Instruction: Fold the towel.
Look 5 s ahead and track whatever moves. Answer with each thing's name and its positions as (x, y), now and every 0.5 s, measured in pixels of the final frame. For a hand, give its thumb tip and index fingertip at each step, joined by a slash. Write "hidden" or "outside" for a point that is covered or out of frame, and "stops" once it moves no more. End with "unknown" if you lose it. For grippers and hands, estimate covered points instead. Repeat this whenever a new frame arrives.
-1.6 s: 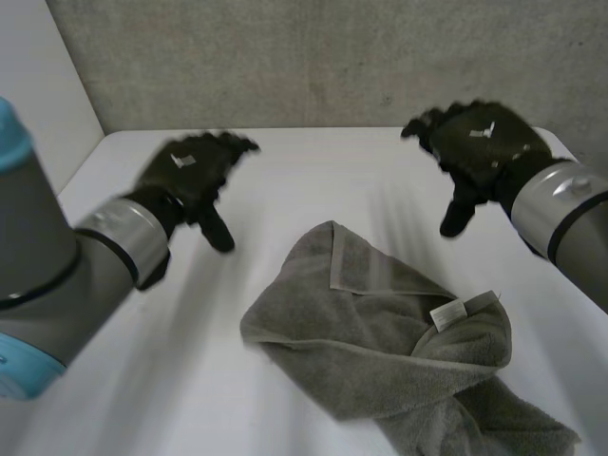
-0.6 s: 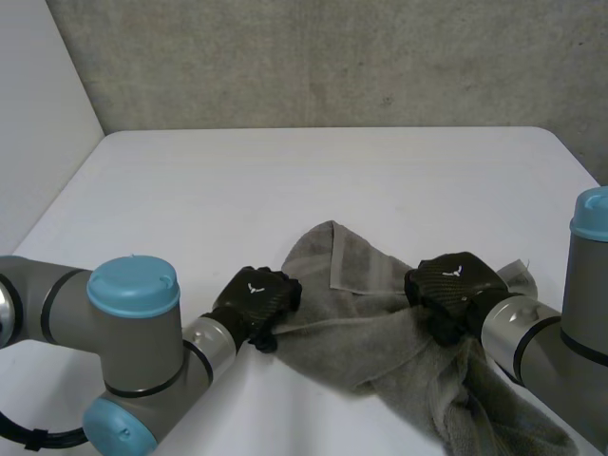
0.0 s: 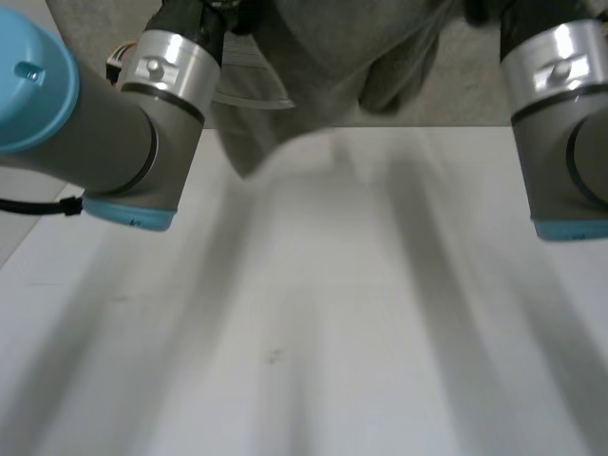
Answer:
grey towel: (333, 48) (336, 115) (339, 182) (340, 218) (328, 131) (320, 87) (329, 198) (327, 240) (323, 241) stops
left robot hand: (243, 28)/(257, 0) (228, 119)/(243, 88) (213, 209)/(229, 176) (196, 254)/(212, 222) (169, 116)/(181, 99) (155, 63)/(167, 52) (170, 226)/(188, 198) (157, 250)/(175, 218) (149, 244)/(167, 213) stops
right robot hand: (475, 19)/(461, 0) (468, 99)/(453, 77) (461, 178)/(444, 155) (461, 218)/(444, 195) (487, 99)/(472, 87) (491, 63)/(473, 54) (452, 246)/(429, 212) (458, 294)/(440, 246) (465, 297)/(448, 249) (465, 295)/(447, 253) (465, 294)/(445, 257)

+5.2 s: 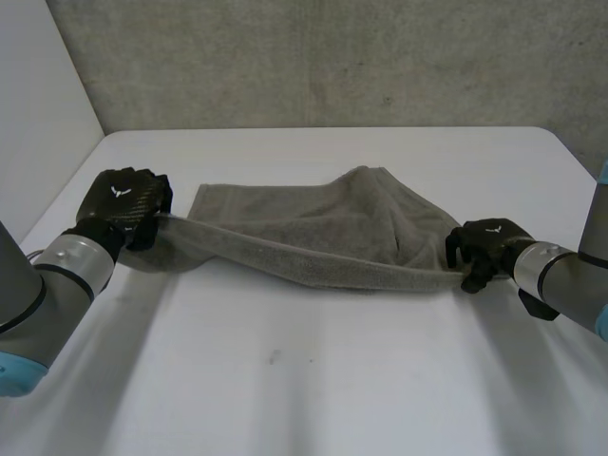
grey towel: (321, 237) (339, 174) (342, 224) (331, 128) (337, 189) (346, 277) (343, 269) (350, 266) (362, 266) (404, 271) (389, 266)
left robot hand: (146, 244)/(165, 213) (110, 158)/(135, 123) (156, 169)/(176, 144) (146, 127)/(163, 101) (132, 209)/(160, 175) (131, 297)/(171, 254) (170, 265)/(208, 207) (184, 259)/(220, 190) (181, 271)/(214, 193) (180, 279)/(209, 192) (176, 273)/(205, 184)
right robot hand: (468, 288)/(452, 265) (575, 95)/(552, 66) (531, 133)/(507, 109) (516, 122)/(493, 91) (537, 196)/(504, 165) (553, 272)/(509, 237) (526, 238)/(488, 177) (531, 243)/(499, 181) (558, 271)/(532, 228) (606, 285)/(601, 257) (399, 204)/(368, 168)

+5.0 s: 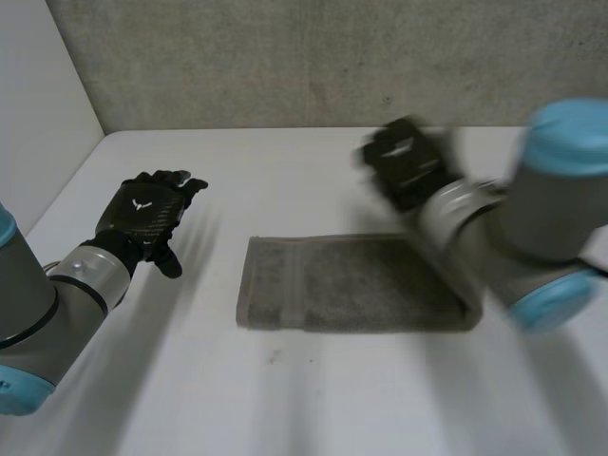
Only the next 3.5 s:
grey towel: (389, 266) (333, 280) (333, 279) (334, 278) (317, 281) (288, 288) stops
left robot hand: (176, 273)/(205, 184) (178, 279)/(208, 191) (186, 284)/(219, 196) (194, 289)/(229, 200) (194, 276)/(228, 185) (188, 251)/(219, 157) (245, 318)/(256, 244) (232, 231)/(251, 133)
right robot hand: (399, 204)/(368, 168) (367, 287)/(316, 215) (399, 293)/(361, 237) (432, 300)/(406, 260) (393, 299)/(362, 247) (307, 293)/(259, 212) (333, 319)/(307, 246) (388, 182)/(363, 84)

